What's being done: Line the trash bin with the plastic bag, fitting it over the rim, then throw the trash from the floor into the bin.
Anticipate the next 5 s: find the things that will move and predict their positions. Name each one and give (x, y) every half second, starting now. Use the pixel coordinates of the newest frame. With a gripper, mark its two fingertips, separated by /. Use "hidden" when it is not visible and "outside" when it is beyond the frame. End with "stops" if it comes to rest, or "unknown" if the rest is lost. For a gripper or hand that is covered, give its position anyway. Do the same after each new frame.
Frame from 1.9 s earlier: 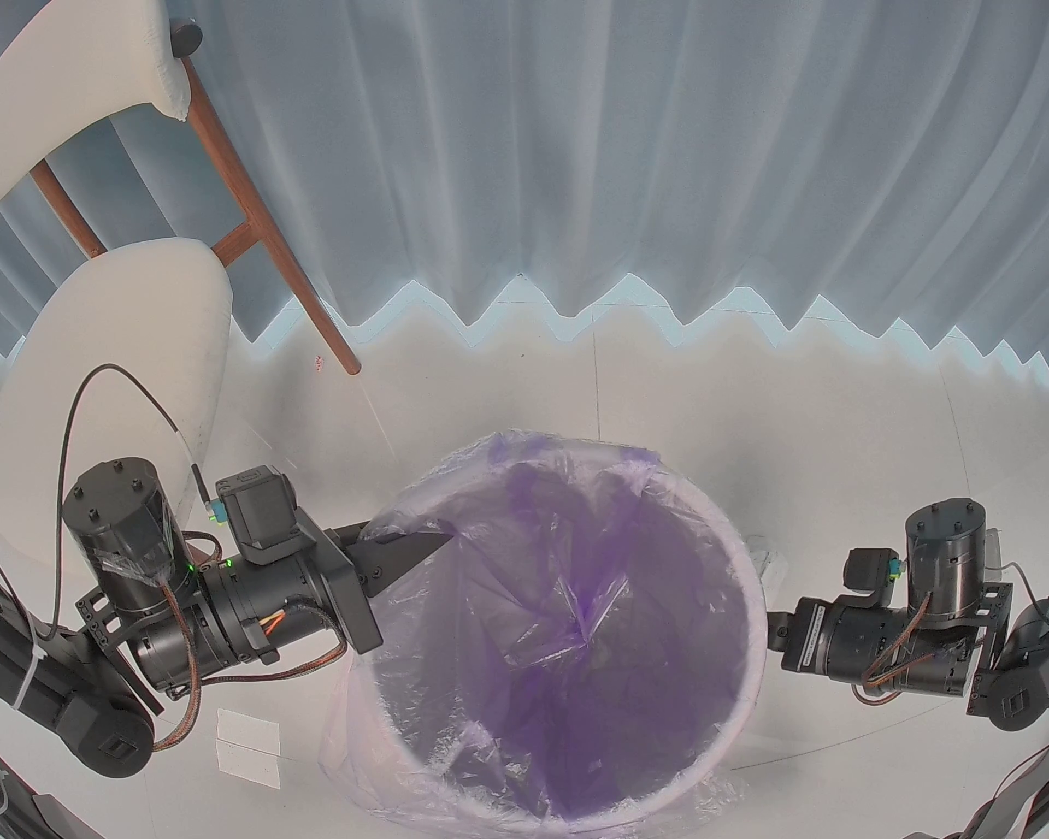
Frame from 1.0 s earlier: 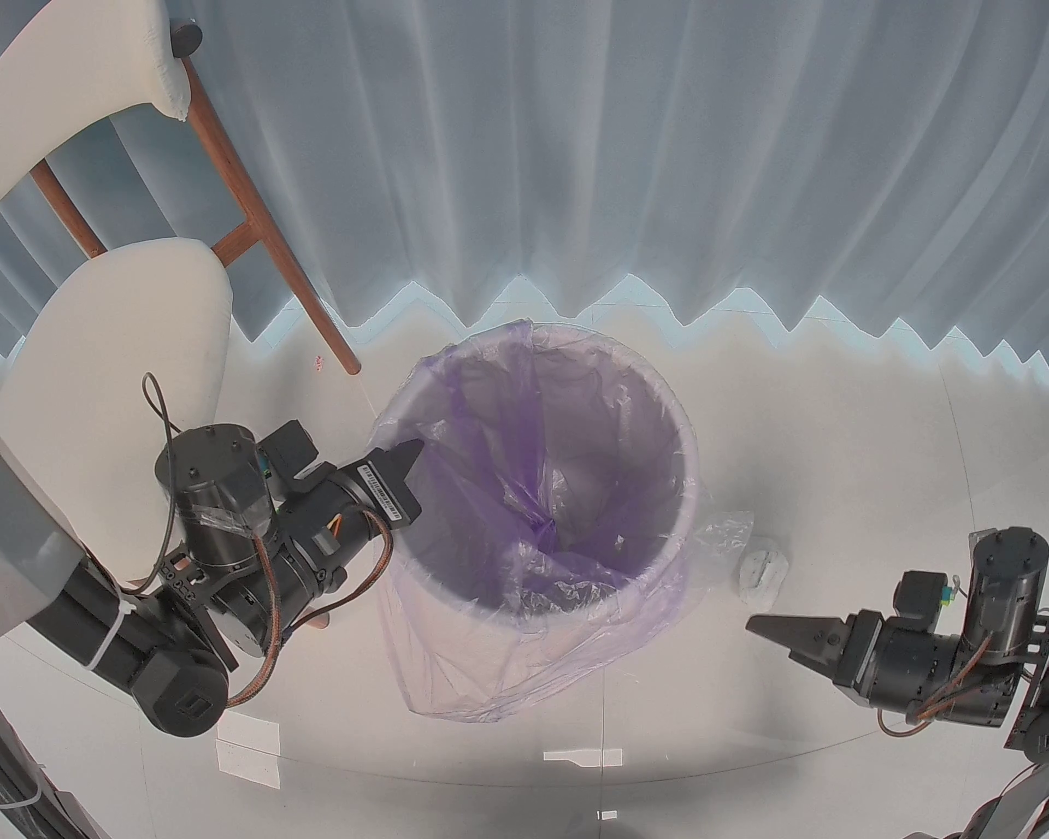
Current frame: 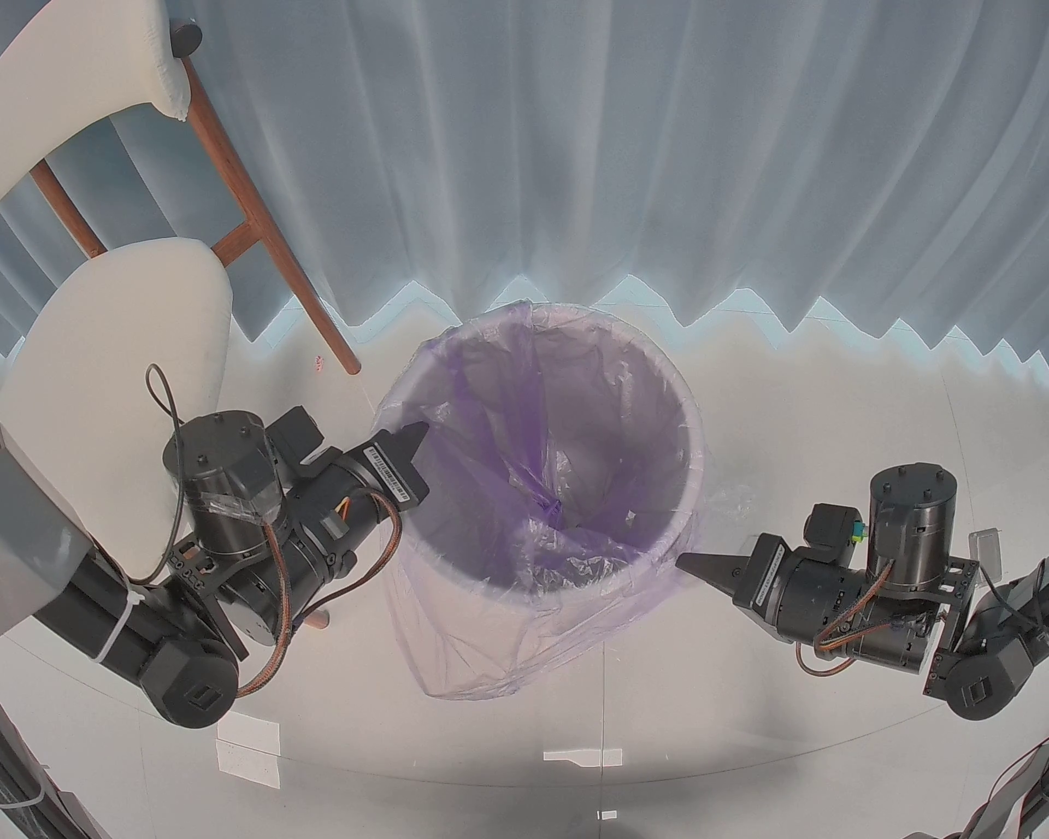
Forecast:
white round trash bin: (543, 474) (547, 458) (548, 449) (545, 441) (541, 450) (553, 470) (577, 495) (600, 519) (608, 535) (604, 544) (617, 562)
purple plastic bag: (539, 498) (545, 488) (545, 478) (540, 469) (535, 475) (547, 491) (571, 513) (595, 534) (604, 546) (602, 553) (612, 572)
robot's left gripper: (413, 430)/(423, 425) (411, 416)/(421, 410) (411, 409)/(420, 402) (402, 404)/(411, 397) (398, 404)/(408, 398) (416, 414)/(427, 410) (465, 439)/(478, 437) (477, 447)/(490, 446) (494, 464)/(507, 463) (461, 463)/(556, 452) (342, 430)/(423, 390)
robot's right gripper: (684, 565)/(700, 577) (696, 601)/(699, 602) (688, 565)/(691, 567) (688, 554)/(707, 565) (710, 535)/(757, 568) (718, 477)/(781, 517) (691, 467)/(781, 469) (670, 515)/(764, 502) (706, 516)/(730, 512) (706, 513)/(729, 510) (745, 543)/(758, 542)

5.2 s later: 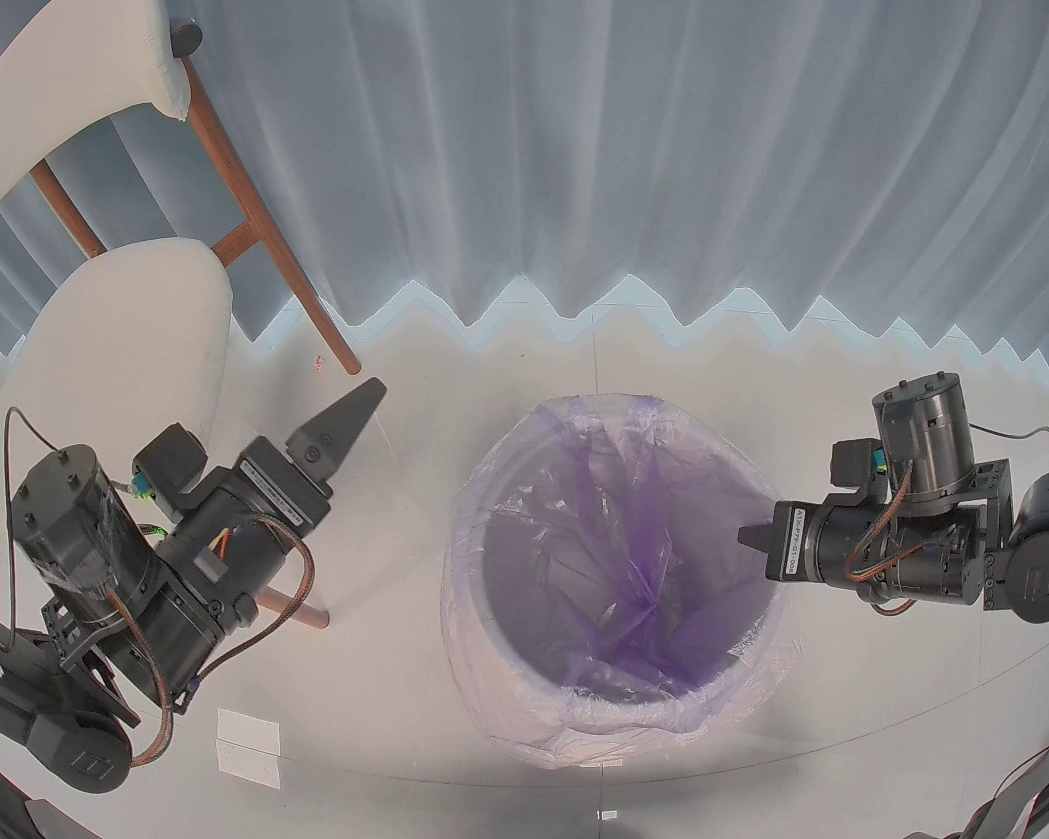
white round trash bin: (624, 570) (625, 557) (629, 542) (634, 536) (638, 529) (639, 531) (634, 534) (639, 533) (646, 535) (652, 527) (641, 512)
purple plastic bag: (618, 582) (612, 568) (608, 552) (612, 546) (616, 541) (618, 542) (611, 546) (618, 547) (625, 554) (632, 548) (628, 528)
robot's left gripper: (321, 454)/(378, 392) (334, 525)/(332, 428) (373, 624)/(383, 545) (411, 597)/(427, 536) (418, 577)/(419, 574) (379, 609)/(390, 576) (406, 569)/(418, 495) (437, 518)/(437, 514) (434, 530)/(435, 527) (419, 562)/(436, 502) (325, 519)/(322, 435)
robot's right gripper: (744, 538)/(756, 539) (750, 541)/(760, 544) (761, 527)/(771, 532) (771, 521)/(780, 526) (773, 516)/(782, 522) (775, 521)/(783, 527) (772, 523)/(780, 529) (778, 526)/(786, 532) (784, 523)/(792, 530) (790, 520)/(798, 526) (775, 494)/(784, 499)

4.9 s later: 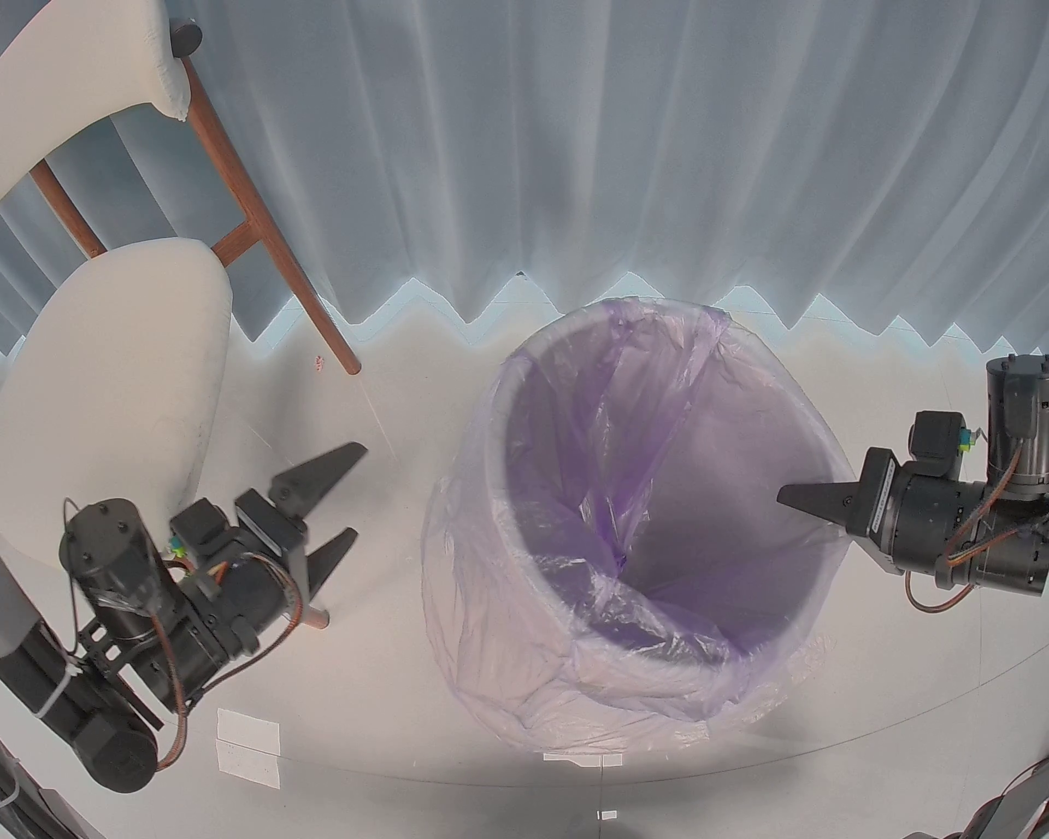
white round trash bin: (649, 513) (610, 508) (592, 523) (579, 513) (567, 509) stops
purple plastic bag: (634, 529) (603, 523) (592, 536) (579, 526) (570, 521) (564, 528) stops
robot's left gripper: (353, 533)/(360, 453) (299, 563)/(268, 474) (261, 560)/(220, 469) (243, 578)/(211, 499) (227, 570)/(188, 491) (220, 562)/(189, 492) (225, 577)/(213, 524) (231, 594)/(278, 607) (176, 556)/(236, 571) (129, 584)/(194, 607) (113, 718)/(186, 765)
robot's right gripper: (784, 500)/(792, 506) (726, 493)/(735, 497) (694, 506)/(703, 510) (669, 500)/(678, 503) (656, 508)/(665, 511) (643, 501)/(703, 526) (726, 515)/(788, 540) (794, 539)/(849, 564) (770, 557)/(824, 578) (752, 559)/(807, 577) (743, 556)/(797, 574)

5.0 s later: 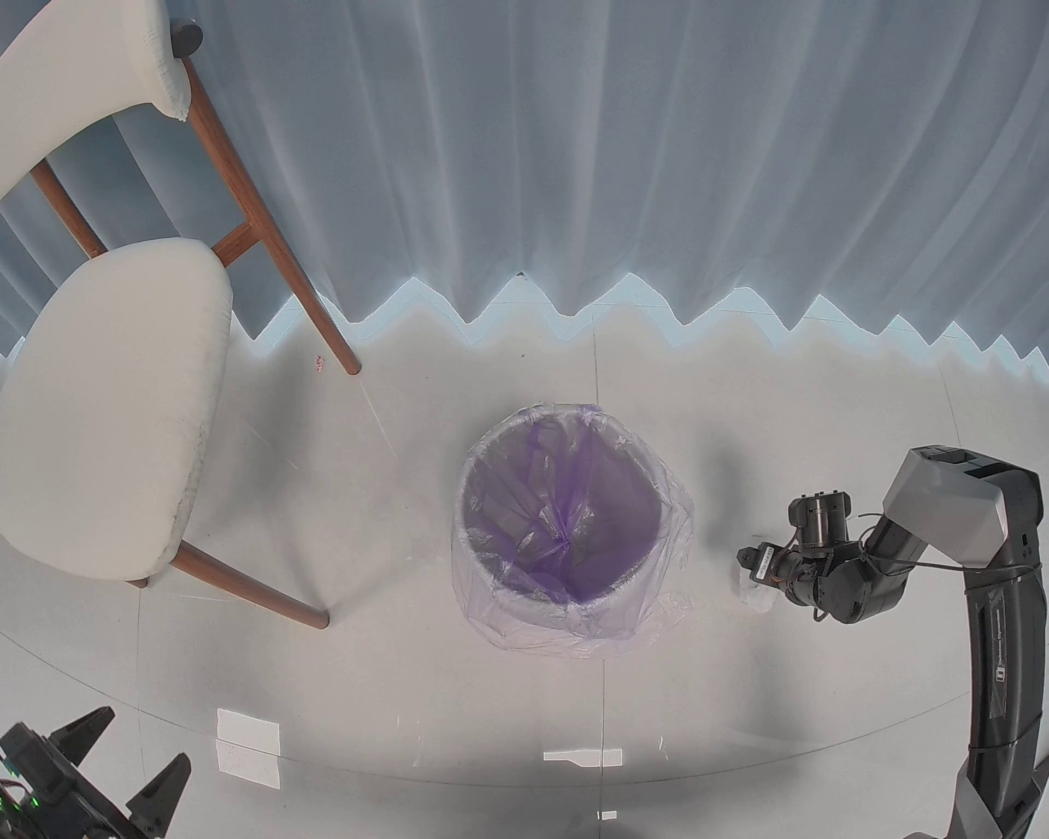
crumpled white paper: (761, 575) (760, 575) (758, 575) (756, 577) (780, 560) (788, 485) (692, 488) (591, 496) (586, 501) (571, 508) (556, 516)
robot's left gripper: (114, 711)/(186, 758) (58, 710)/(129, 741) (80, 714)/(156, 767) stops
robot's right gripper: (743, 557)/(798, 574) (736, 553)/(790, 570) (734, 547)/(787, 568) (760, 565)/(764, 567) (783, 551)/(788, 553) (798, 483)/(802, 486) (704, 490)/(709, 489) (603, 506)/(609, 504) (604, 507)/(610, 505) (585, 496)/(661, 477) (765, 438)/(830, 436)

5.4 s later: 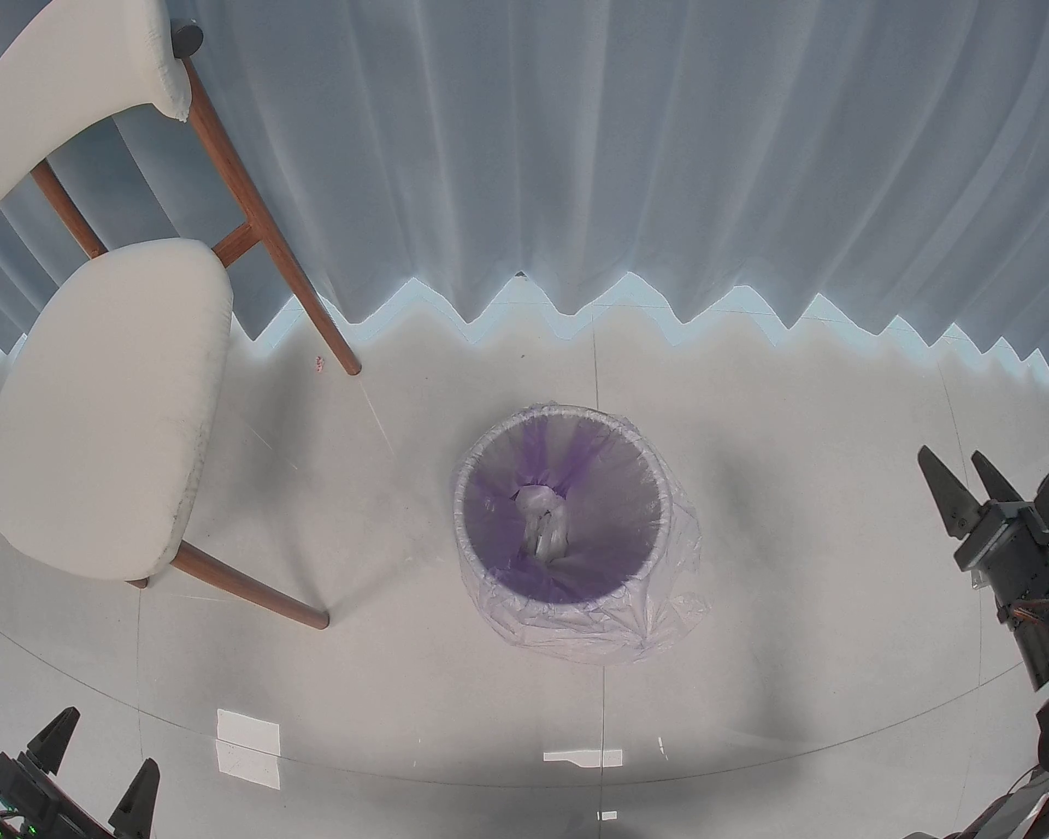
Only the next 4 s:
robot's left gripper: (79, 713)/(154, 764) (78, 712)/(153, 764) (77, 712)/(152, 763) (77, 712)/(152, 763) (77, 711)/(152, 763) (78, 712)/(153, 764) (78, 712)/(154, 765) (73, 711)/(148, 759) (51, 706)/(126, 745)
robot's right gripper: (925, 457)/(975, 464) (966, 558)/(1013, 556) (1003, 635)/outside (1005, 680)/outside (1003, 685)/outside (997, 693)/outside stops

